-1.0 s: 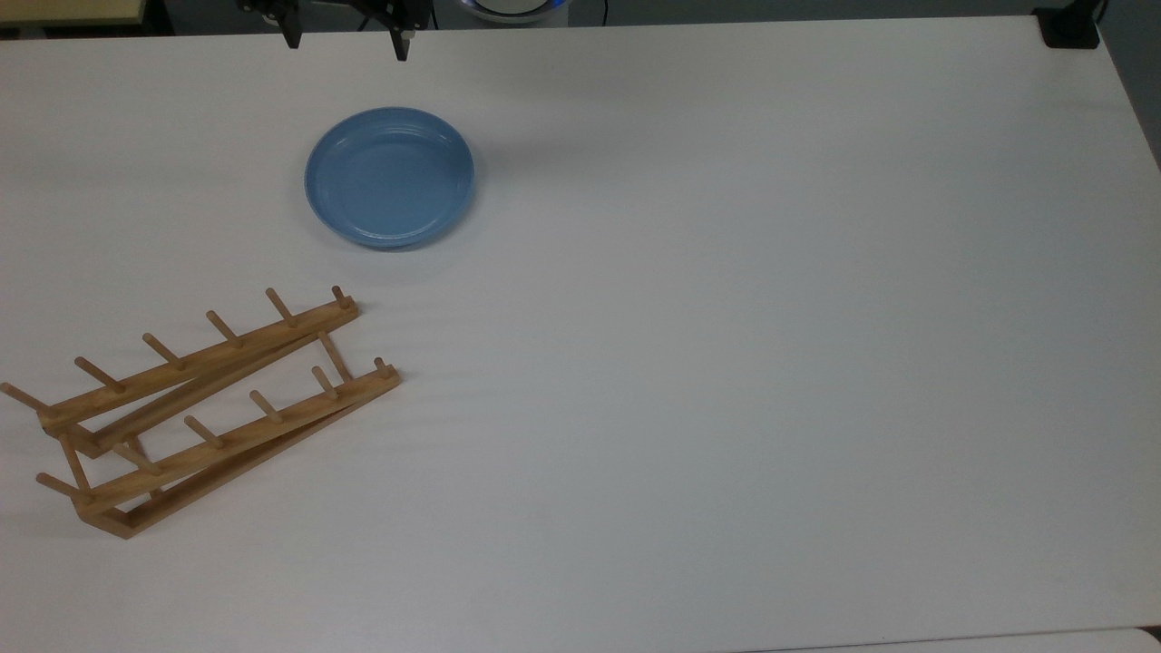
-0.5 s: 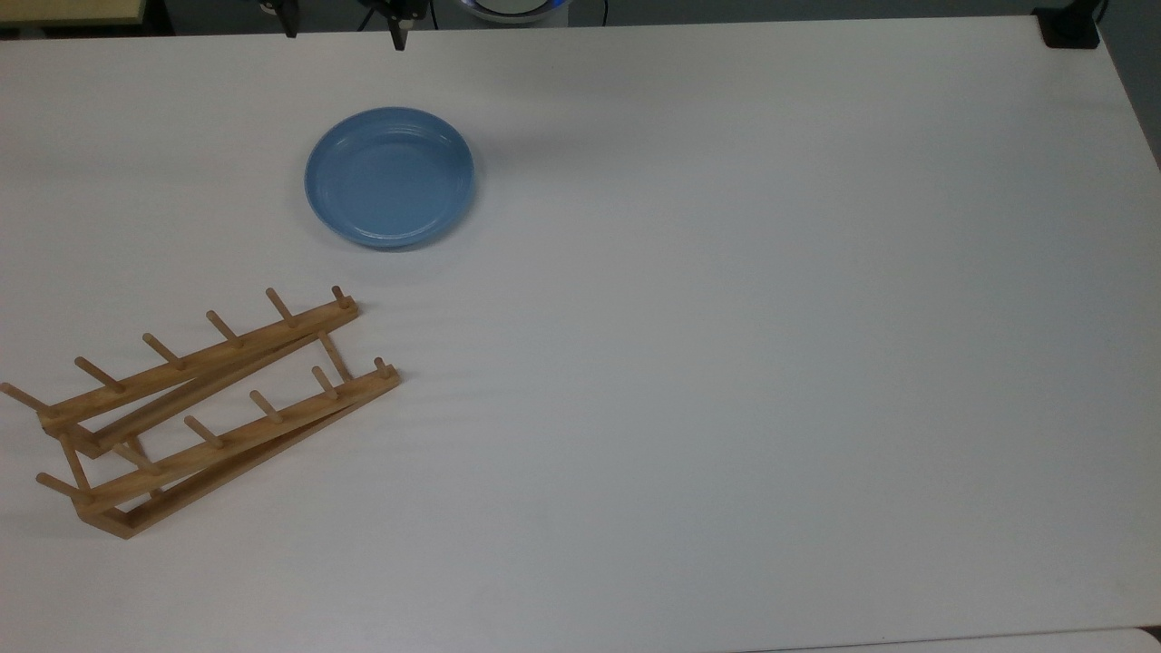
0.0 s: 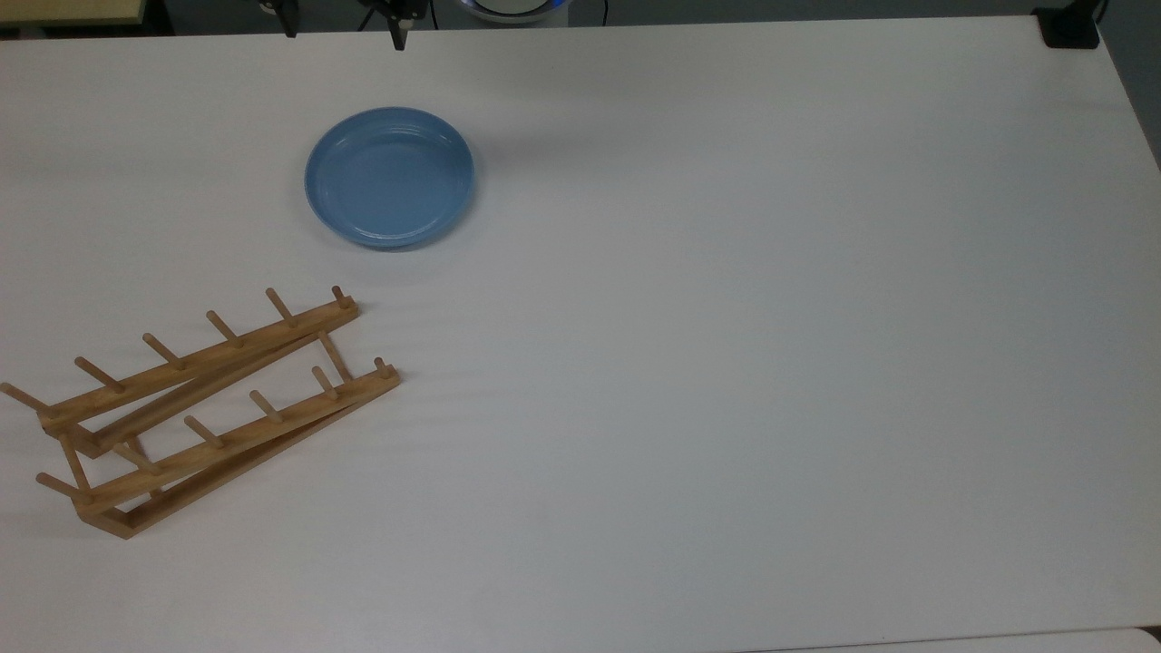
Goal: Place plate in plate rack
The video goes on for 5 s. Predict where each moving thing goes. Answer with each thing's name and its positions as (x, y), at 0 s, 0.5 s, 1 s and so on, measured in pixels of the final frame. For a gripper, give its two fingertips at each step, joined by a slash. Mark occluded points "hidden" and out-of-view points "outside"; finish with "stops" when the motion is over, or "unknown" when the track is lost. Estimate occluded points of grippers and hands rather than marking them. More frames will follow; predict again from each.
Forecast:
blue plate: (388, 178) (388, 178) (388, 178) (388, 178) (388, 178) (388, 178) (389, 179) (412, 198) (410, 188) (406, 165) (323, 163)
gripper: (298, 28)/(398, 41) (298, 28)/(397, 41) (302, 46)/(400, 59) (280, 120)/(360, 113) (291, 169)/(357, 139) (273, 197)/(335, 172) (311, 225)/(352, 207) (331, 219)/(336, 217) (336, 216)/(339, 214) (310, 176)/(314, 175) (212, 135)/(218, 135)

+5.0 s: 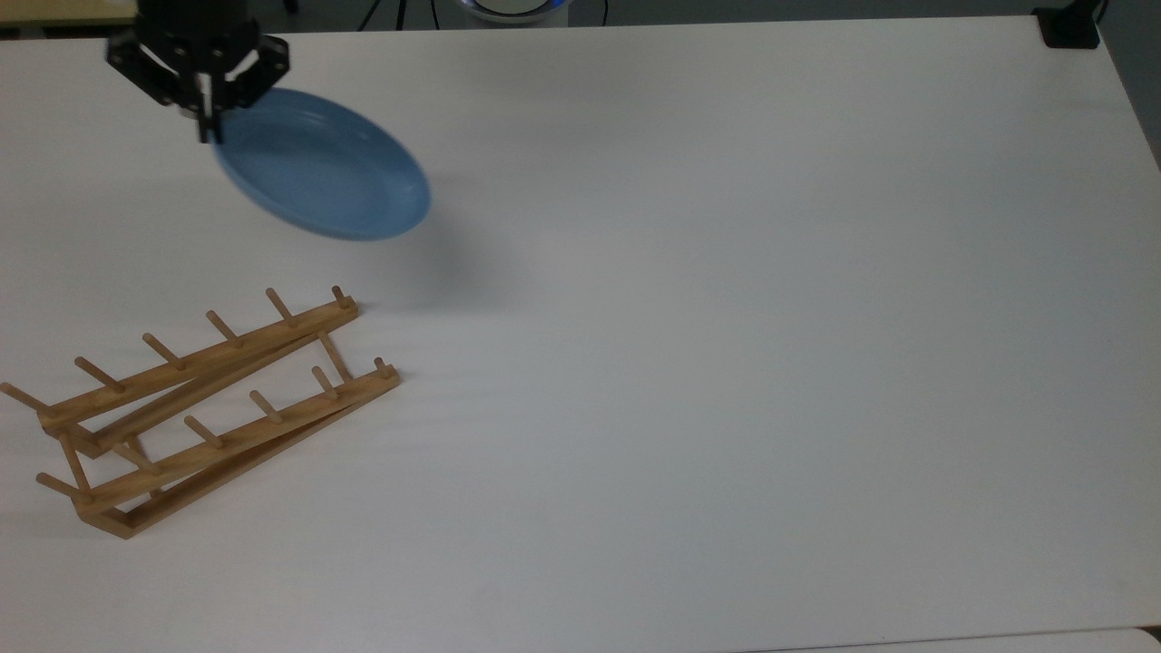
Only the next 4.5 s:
blue plate: (321, 163) (200, 186) (154, 253) (154, 290) (181, 317) (223, 344) (244, 356) (255, 349) (252, 337) (252, 336)
gripper: (208, 134)/(214, 134) (82, 116)/(89, 118) (45, 172)/(51, 175) (46, 219)/(53, 222) (72, 252)/(78, 254) (133, 288)/(138, 290) (149, 304)/(162, 307) (166, 321)/(222, 330) (168, 322)/(228, 336) (205, 245)/(306, 275)

